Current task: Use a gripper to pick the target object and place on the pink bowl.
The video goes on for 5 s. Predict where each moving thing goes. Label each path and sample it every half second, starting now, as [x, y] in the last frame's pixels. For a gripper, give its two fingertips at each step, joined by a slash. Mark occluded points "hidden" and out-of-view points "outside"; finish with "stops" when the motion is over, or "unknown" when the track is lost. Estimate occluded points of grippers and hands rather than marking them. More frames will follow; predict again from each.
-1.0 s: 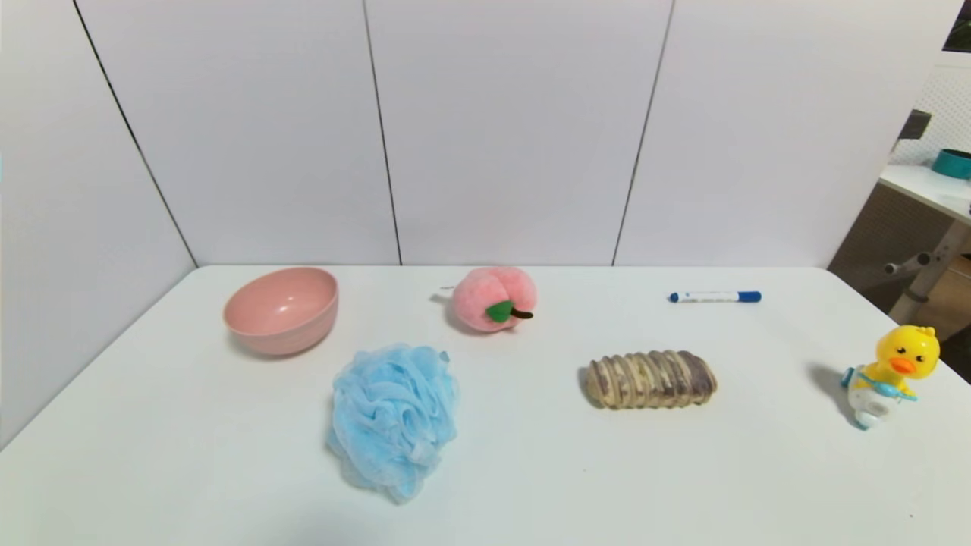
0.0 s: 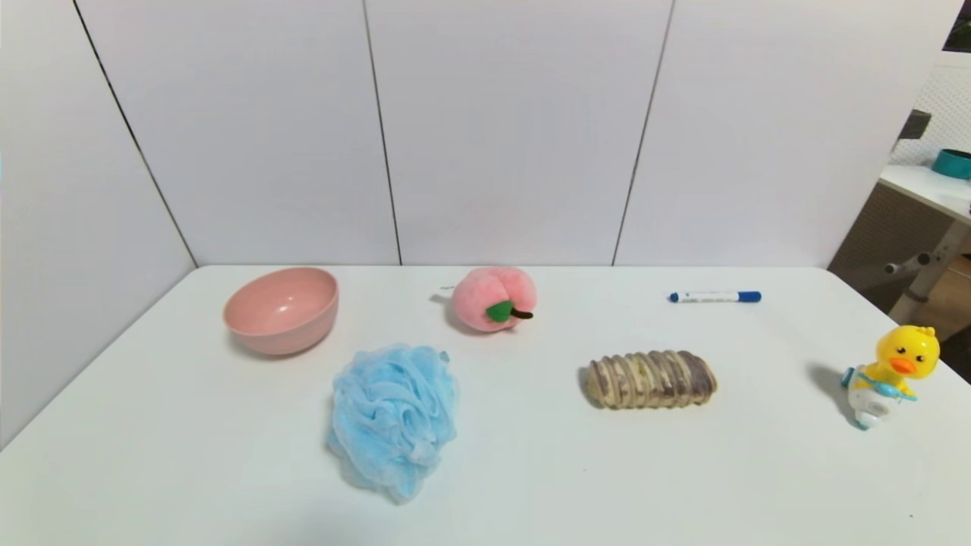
blue bath pouf: [393, 419] [393, 419] [393, 419] [393, 419] [395, 420] [402, 426] [405, 428] [370, 370] [334, 324] [305, 294] [275, 264]
robot's left gripper: outside outside/[52, 544] [27, 341]/[134, 373] [276, 299]/[336, 348] [377, 330]/[427, 381] [399, 365]/[445, 418] [411, 377]/[437, 407] [397, 338]/[413, 353] [335, 224]/[347, 230] [278, 180]/[290, 184] [277, 216]/[287, 220]

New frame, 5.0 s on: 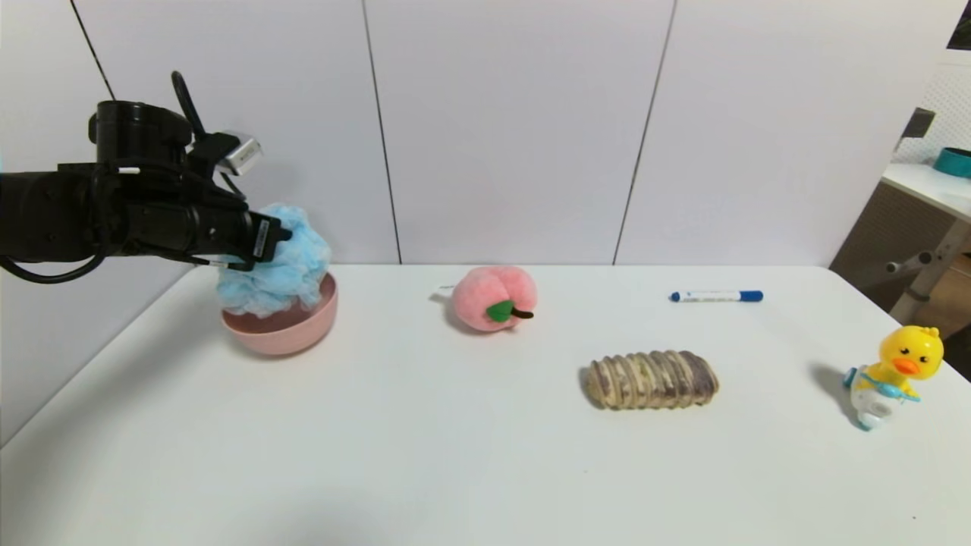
blue bath pouf: [275, 264] [279, 287] stops
robot's left gripper: [277, 216]/[287, 220] [283, 246]/[293, 249] [284, 246]/[294, 249] [278, 247]/[299, 253] [261, 231]/[305, 244] [164, 178]/[237, 199] outside/[55, 279] outside outside stops

